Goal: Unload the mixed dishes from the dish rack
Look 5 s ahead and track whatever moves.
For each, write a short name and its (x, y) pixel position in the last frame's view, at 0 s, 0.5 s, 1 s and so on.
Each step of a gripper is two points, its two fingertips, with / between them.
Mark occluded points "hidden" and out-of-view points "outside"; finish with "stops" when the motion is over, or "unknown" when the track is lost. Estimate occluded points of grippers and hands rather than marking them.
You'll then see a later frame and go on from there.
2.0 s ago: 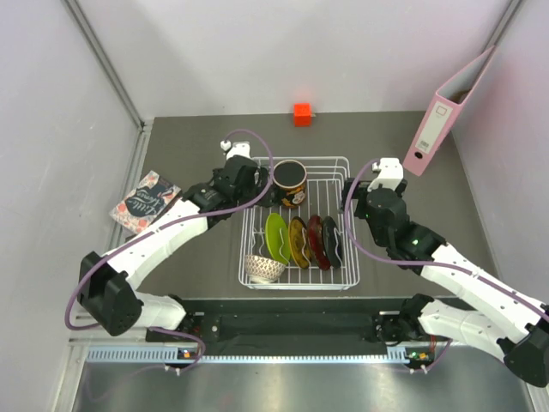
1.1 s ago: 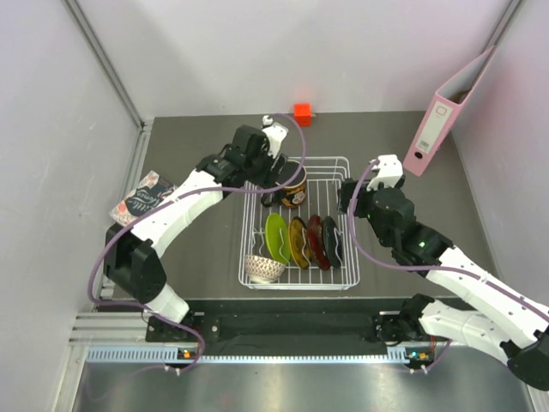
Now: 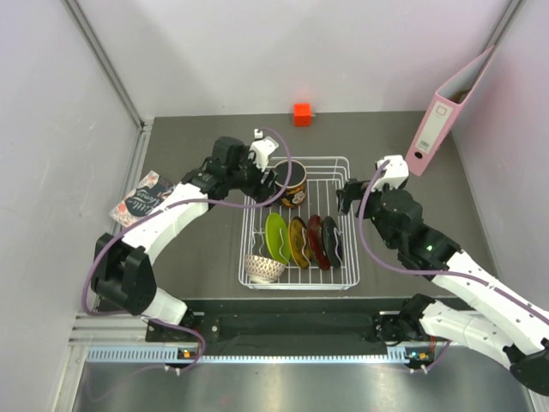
white wire dish rack: (299, 223) (299, 223) (299, 223) (299, 223) (299, 223) (299, 221) (300, 202) (302, 171) (303, 161) stops
black mug with orange pattern: (288, 184) (288, 184) (288, 184) (288, 184) (288, 184) (288, 182) (288, 166) (290, 137) (291, 127) stops
white patterned bowl: (264, 269) (264, 269) (264, 269) (264, 269) (264, 269) (264, 267) (266, 242) (271, 205) (272, 195) stops
green plate: (277, 238) (277, 238) (277, 238) (277, 238) (277, 238) (277, 236) (278, 213) (282, 180) (283, 170) stops
yellow patterned plate: (299, 242) (299, 242) (299, 242) (299, 242) (299, 242) (299, 240) (300, 220) (302, 186) (303, 176) stops
red floral plate: (318, 242) (318, 242) (318, 242) (318, 242) (318, 242) (318, 240) (318, 219) (320, 186) (320, 176) stops
black plate: (332, 242) (332, 242) (332, 242) (332, 242) (332, 242) (332, 240) (330, 219) (332, 186) (332, 176) stops
robot's left gripper: (259, 178)/(274, 192) (252, 177)/(270, 189) (223, 188)/(240, 185) (230, 200)/(245, 197) (242, 202)/(247, 202) (248, 206)/(248, 206) (251, 186)/(251, 186) (257, 154)/(257, 154) (258, 146)/(258, 146) (246, 159)/(265, 153) (230, 141)/(256, 132)
robot's right gripper: (338, 190)/(371, 187) (343, 191)/(376, 192) (350, 199)/(375, 204) (344, 208)/(363, 211) (348, 210)/(354, 211) (348, 212)/(349, 212) (348, 193)/(348, 193) (348, 163)/(348, 163) (345, 154)/(348, 154) (341, 148)/(357, 153) (344, 129)/(361, 134)

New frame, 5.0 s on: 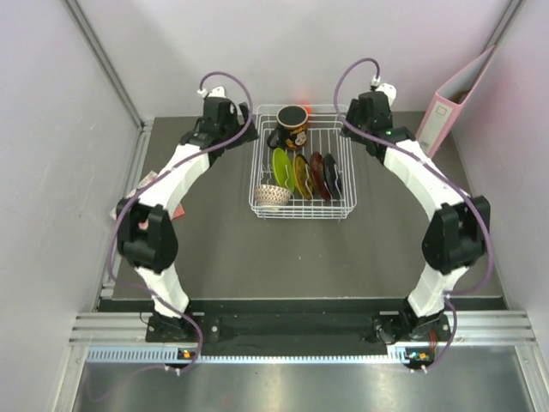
black plate: (332, 176) hidden hidden hidden hidden hidden hidden hidden (299, 228) (292, 242) (285, 248)
robot's left gripper: (230, 141)/(256, 132) (225, 185)/(254, 179) (218, 209)/(245, 205) (222, 214)/(248, 210) (223, 216)/(249, 213) (225, 217)/(251, 214) (226, 217)/(252, 214) (225, 208)/(252, 204) (218, 182)/(250, 180) (236, 195)/(263, 204) (254, 220)/(272, 232)
robot's right gripper: (344, 129)/(361, 134) (334, 165)/(353, 164) (331, 173)/(347, 171) (323, 182)/(337, 179) (329, 178)/(334, 177) (326, 178)/(327, 178) (332, 163)/(333, 163) (322, 169)/(323, 168) (300, 244)/(301, 243) (297, 260)/(297, 259) (290, 265)/(290, 264)

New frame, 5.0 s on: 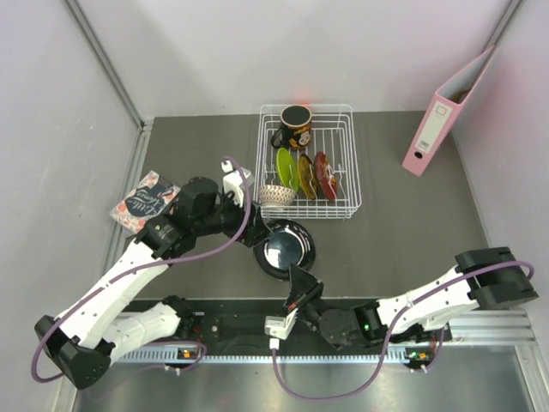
black plate: (284, 249) (282, 248) (278, 241) (270, 234) (271, 257) (272, 261) stops
robot's left gripper: (254, 222)/(272, 233) (268, 239)/(269, 239) (262, 228)/(262, 228) (253, 228)/(253, 228) (253, 253)/(254, 253) (252, 257)/(262, 255) (232, 248)/(258, 243) (222, 225)/(248, 219) (224, 228)/(250, 222) (225, 231)/(251, 227) (227, 233)/(252, 228)
robot's right gripper: (290, 265)/(290, 265) (288, 265)/(288, 264) (289, 268)/(295, 248) (330, 209)/(370, 199) (338, 200)/(374, 198) (323, 206)/(359, 202) (321, 208)/(357, 204) (346, 165)/(350, 165) (311, 168)/(327, 164) (310, 180)/(322, 176) (317, 177)/(318, 177)

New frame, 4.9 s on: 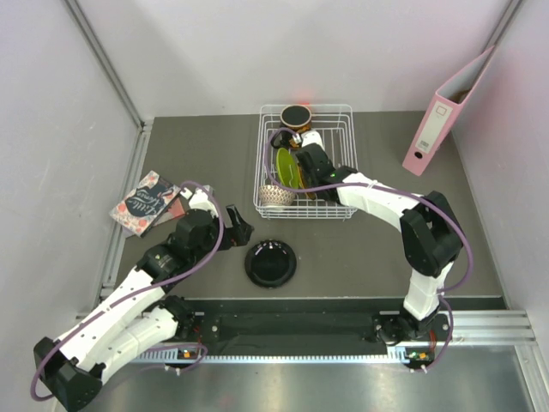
red floral plate: hidden hidden hidden (300, 244) (297, 252) (292, 259) (288, 257) (293, 218) (307, 268) (325, 268) (331, 265)
robot's left gripper: (226, 232)/(252, 228) (228, 232)/(253, 228) (229, 233)/(255, 229) (223, 206)/(251, 203) (241, 212)/(267, 220) (259, 243)/(275, 251) (271, 245)/(271, 245) (271, 211)/(271, 211) (291, 257)/(291, 257) (308, 255)/(308, 255) (315, 249)/(321, 250)
robot's right gripper: (317, 178)/(318, 177) (318, 171)/(319, 171) (326, 159)/(327, 158) (309, 238)/(309, 238) (304, 271)/(304, 270) (296, 276)/(296, 275) (294, 278)/(294, 268) (320, 239)/(352, 219) (382, 177)/(417, 188) (369, 182)/(405, 192) (360, 186)/(397, 194)

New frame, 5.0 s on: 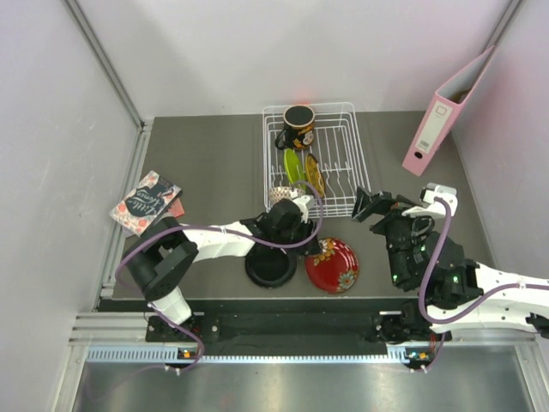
yellow patterned plate: (315, 176) (315, 176) (315, 176) (315, 176) (315, 176) (315, 176) (314, 171) hidden (295, 251) stops
robot's left gripper: (312, 249)/(322, 251) (289, 240)/(314, 247) (240, 204)/(271, 204) (228, 217)/(258, 216) (221, 219)/(252, 217) (224, 221)/(255, 220) (226, 221)/(257, 221) (229, 206)/(261, 205) (240, 187)/(271, 192) (259, 220)/(284, 232) (280, 236)/(282, 237)
robot's right gripper: (361, 186)/(398, 194) (363, 190)/(400, 197) (340, 169)/(378, 172) (303, 160)/(324, 155) (300, 174)/(319, 169) (309, 176)/(310, 176) (310, 161)/(312, 161) (304, 192)/(305, 190) (298, 257)/(298, 256) (298, 265)/(298, 264) (299, 264)/(299, 263)

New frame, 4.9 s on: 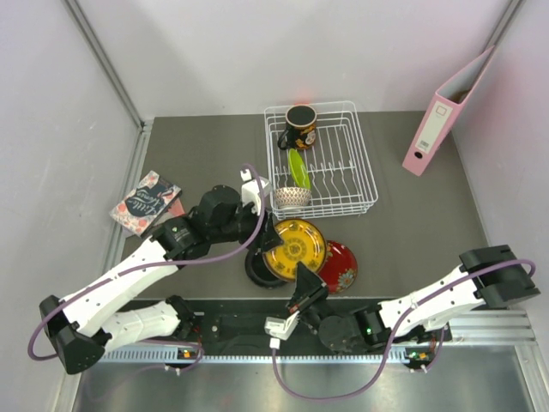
yellow patterned plate: (295, 250) (294, 251) (302, 251) (328, 246) (355, 240) (374, 248) (384, 255) (384, 262) stops
robot's left gripper: (274, 236)/(282, 241) (283, 234)/(283, 234) (279, 231)/(279, 231) (300, 197)/(300, 197) (337, 219)/(337, 219) (370, 233)/(371, 234) (374, 238)/(375, 238) (371, 242)/(382, 247) (354, 240)/(376, 251) (350, 201)/(373, 216) (269, 192)/(299, 200)
robot's right gripper: (297, 264)/(297, 263) (299, 265)/(299, 262) (302, 264)/(309, 247) (375, 184)/(420, 176) (410, 162)/(443, 170) (405, 165)/(440, 173) (403, 169)/(437, 176) (400, 170)/(434, 178) (398, 172)/(432, 179) (395, 171)/(432, 179) (366, 136)/(410, 145)

